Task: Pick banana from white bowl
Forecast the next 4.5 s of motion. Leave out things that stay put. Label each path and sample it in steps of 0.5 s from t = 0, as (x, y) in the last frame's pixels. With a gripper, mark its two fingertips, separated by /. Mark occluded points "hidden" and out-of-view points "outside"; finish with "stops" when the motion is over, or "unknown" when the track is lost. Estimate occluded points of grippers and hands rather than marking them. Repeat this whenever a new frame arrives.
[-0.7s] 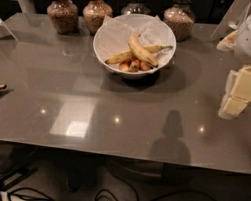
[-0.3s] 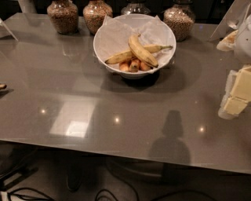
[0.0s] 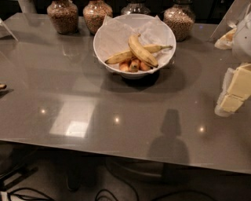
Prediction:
robot gripper: (225, 110)/(222, 114) (192, 90)/(189, 94) (156, 69)/(156, 71) (154, 67)/(155, 69) (145, 57)/(149, 58) (135, 45)/(142, 45) (133, 45)/(140, 43) (131, 48)/(139, 44) (131, 52)/(141, 46) (132, 56)/(142, 48)

